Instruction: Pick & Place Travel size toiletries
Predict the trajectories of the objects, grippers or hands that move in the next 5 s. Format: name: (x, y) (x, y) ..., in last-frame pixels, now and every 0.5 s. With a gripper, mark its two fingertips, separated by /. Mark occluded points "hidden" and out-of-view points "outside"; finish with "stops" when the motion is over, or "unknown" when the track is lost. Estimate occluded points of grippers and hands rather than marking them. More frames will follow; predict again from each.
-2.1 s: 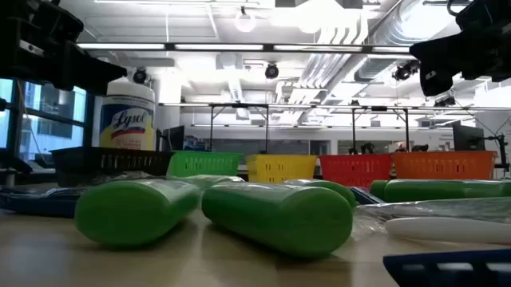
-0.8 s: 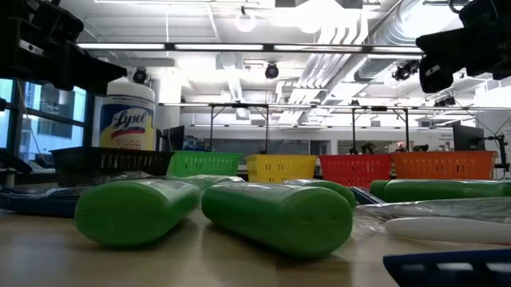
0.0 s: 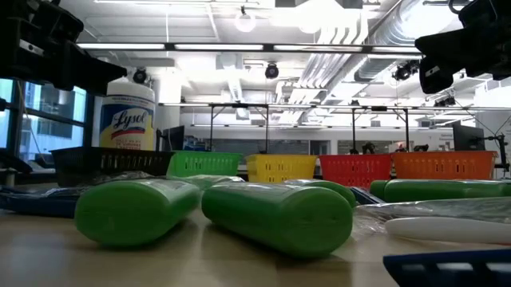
robot's right gripper: (418, 43)/(417, 44) (418, 43)/(417, 44) (418, 44)/(417, 44) (418, 39)/(418, 39) (414, 38)/(414, 38) (385, 33)/(385, 34) (354, 40)/(354, 40) (374, 92)/(372, 99) (399, 140)/(399, 147) (409, 161)/(411, 166) (422, 195)/(419, 193)

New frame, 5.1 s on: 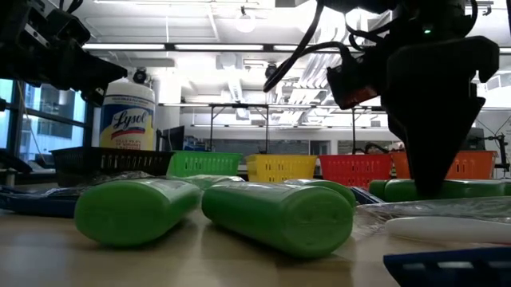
green travel shampoo bottle: (435, 195) (433, 195) (409, 155) (372, 30) (376, 22) (375, 48) (313, 79) (280, 126) (273, 152) (276, 175) hidden
wrapped blue razor: (367, 199) (367, 199) (357, 204) stops
robot's right gripper: (421, 195)/(418, 193) (421, 202)/(411, 199) (398, 172)/(392, 176) outside (380, 6)/(369, 17) (365, 24)/(360, 35) (293, 76)/(297, 81) (270, 132)/(276, 136) (262, 149)/(269, 153) (259, 148)/(272, 156) (256, 62)/(262, 74)

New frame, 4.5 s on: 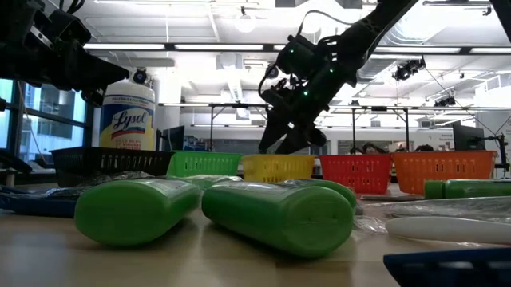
plastic-wrapped white toothbrush: (200, 187) (200, 187) (200, 187) (200, 187) (200, 187) (200, 187) (200, 187) (200, 187) (200, 187) (211, 185) (224, 123)
robot's left gripper: (126, 75)/(126, 75) (126, 75)/(126, 75) (126, 75)/(126, 75) (126, 75)/(126, 75) (128, 76)/(128, 76) (141, 72)/(141, 72) (183, 112)/(179, 109) (215, 146)/(193, 145) (203, 191)/(176, 195) (197, 194)/(190, 195) (203, 136)/(200, 136)
robot's right gripper: (259, 148)/(272, 156) (256, 62)/(262, 74) outside outside (433, 5)/(432, 5) (433, 11)/(433, 11) (433, 13)/(432, 13) (432, 27)/(431, 28) stops

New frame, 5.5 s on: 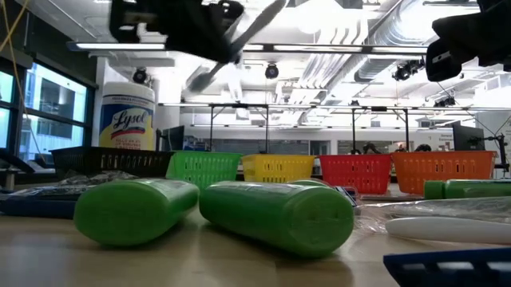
plastic-wrapped white toothbrush: (237, 45) (217, 99) (215, 77) (162, 42) (132, 35) (124, 48) (129, 64) (135, 56) (141, 48) (182, 60) (217, 95)
robot's left gripper: (229, 60)/(228, 60) (216, 103)/(215, 103) (214, 78)/(214, 78) (163, 23)/(162, 23) (137, 41)/(136, 40) (132, 64)/(131, 63) (133, 78)/(132, 77) (133, 79)/(132, 78) (138, 57)/(138, 56) (195, 72)/(194, 72) (216, 107)/(215, 108)

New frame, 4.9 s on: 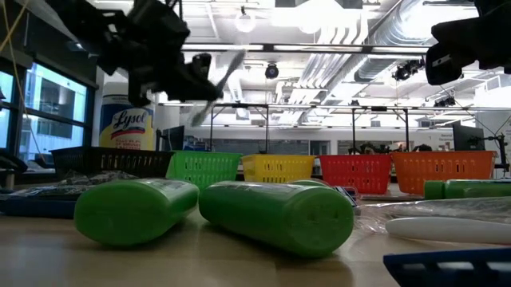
plastic-wrapped white toothbrush: (218, 88) (212, 124) (210, 134) (208, 143) (212, 152) (215, 155) stops
robot's left gripper: (218, 98)/(217, 99) (212, 132)/(211, 132) (210, 145)/(209, 145) (206, 150)/(204, 151) (211, 146)/(204, 148) (205, 45)/(201, 40) outside (121, 50)/(121, 50) (119, 64)/(119, 64) (120, 81)/(120, 81) (121, 79)/(121, 79)

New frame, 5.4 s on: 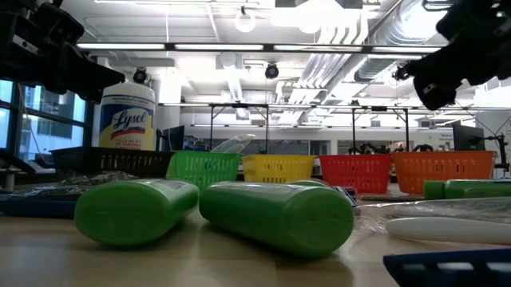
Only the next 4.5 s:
green travel shampoo bottle: (297, 199) (297, 199) (297, 199) (297, 199) (297, 199) (297, 199) (309, 199) (320, 199) stops
wrapped blue razor: (348, 200) (348, 200) (348, 200) (348, 200) (348, 200) (348, 200) (362, 201) (376, 201) (380, 200) (383, 199)
robot's right gripper: (404, 69)/(404, 69) (362, 30)/(362, 30) (373, 30)/(372, 30) (347, 108)/(347, 108) (322, 98)/(321, 106) (319, 150)/(320, 154) (327, 186)/(327, 187) (358, 198)/(357, 199) (375, 137)/(371, 139) (358, 147)/(356, 148)

